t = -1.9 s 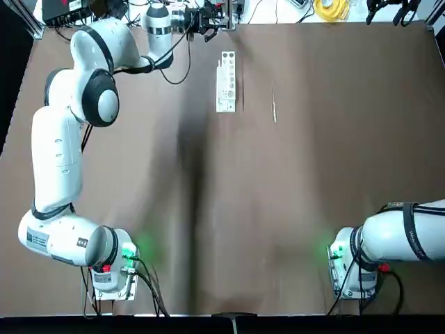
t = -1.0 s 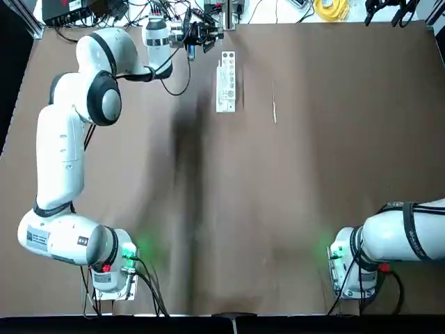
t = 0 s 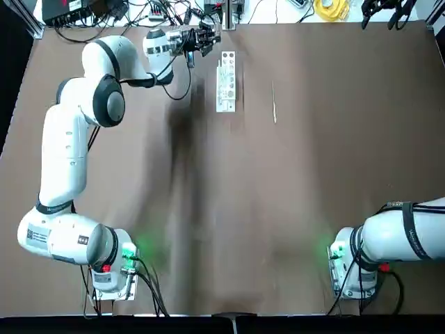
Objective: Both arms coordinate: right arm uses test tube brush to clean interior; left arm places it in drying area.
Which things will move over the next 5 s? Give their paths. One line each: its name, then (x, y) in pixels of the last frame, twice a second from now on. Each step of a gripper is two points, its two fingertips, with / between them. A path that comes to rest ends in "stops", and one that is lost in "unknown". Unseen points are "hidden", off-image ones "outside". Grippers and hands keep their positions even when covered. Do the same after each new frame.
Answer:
clear glass test tube: (218, 35) (219, 41) (219, 44) (218, 47) (218, 47) (219, 47) (219, 48) (219, 51) (219, 51) (219, 45) (219, 42)
left gripper: (220, 39)/(219, 34) (220, 45)/(220, 40) (220, 48)/(220, 43) (220, 51)/(219, 46) (220, 51)/(220, 46) (220, 51)/(220, 46) (220, 52)/(220, 48) (220, 55)/(220, 50) (220, 54)/(220, 50) (221, 49)/(220, 44) (221, 46)/(220, 41)

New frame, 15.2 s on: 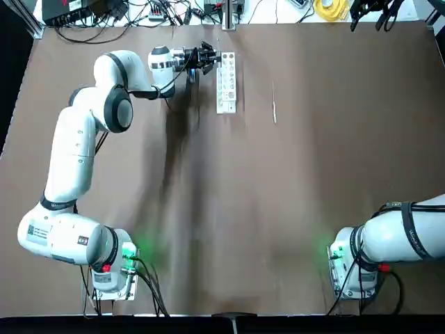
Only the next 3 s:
left gripper: (220, 59)/(220, 54) (220, 64)/(219, 48) (216, 60)/(215, 37) (196, 44)/(199, 15) (151, 38)/(163, 18) (120, 35)/(138, 21) outside
right gripper: (352, 31)/(378, 31) (352, 31)/(378, 31) (352, 31)/(378, 30) (352, 29)/(378, 29) (361, 28)/(387, 29) (366, 28)/(393, 30) (366, 29)/(392, 31)

